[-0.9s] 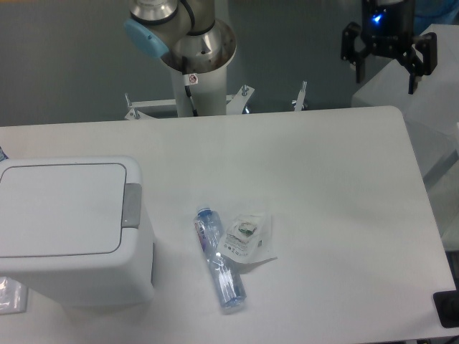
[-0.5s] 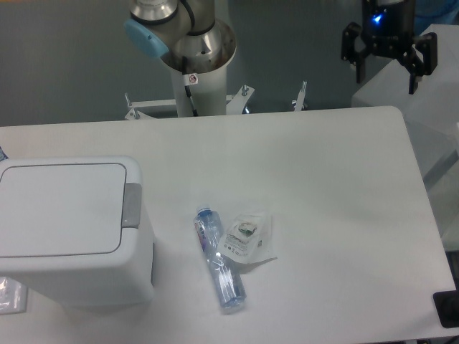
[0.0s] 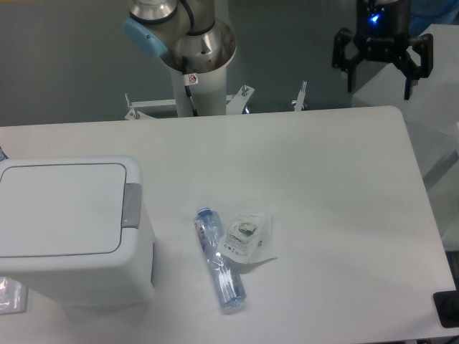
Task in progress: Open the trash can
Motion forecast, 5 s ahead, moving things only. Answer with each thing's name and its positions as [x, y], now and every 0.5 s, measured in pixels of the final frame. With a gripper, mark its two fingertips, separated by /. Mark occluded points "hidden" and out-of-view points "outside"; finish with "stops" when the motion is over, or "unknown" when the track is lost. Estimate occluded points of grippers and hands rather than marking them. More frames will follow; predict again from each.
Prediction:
white trash can lid: [60, 209] [60, 209] [60, 209] [60, 209] [60, 209] [60, 209] [60, 209] [60, 209] [60, 209] [58, 206] [40, 201]
gripper: [406, 97]/[353, 90] [380, 114]/[322, 117] [326, 142]/[269, 146] [272, 172]/[217, 178] [232, 195]/[177, 200] [207, 203]/[152, 209] [198, 208]/[144, 215] [195, 209]/[141, 217] stops

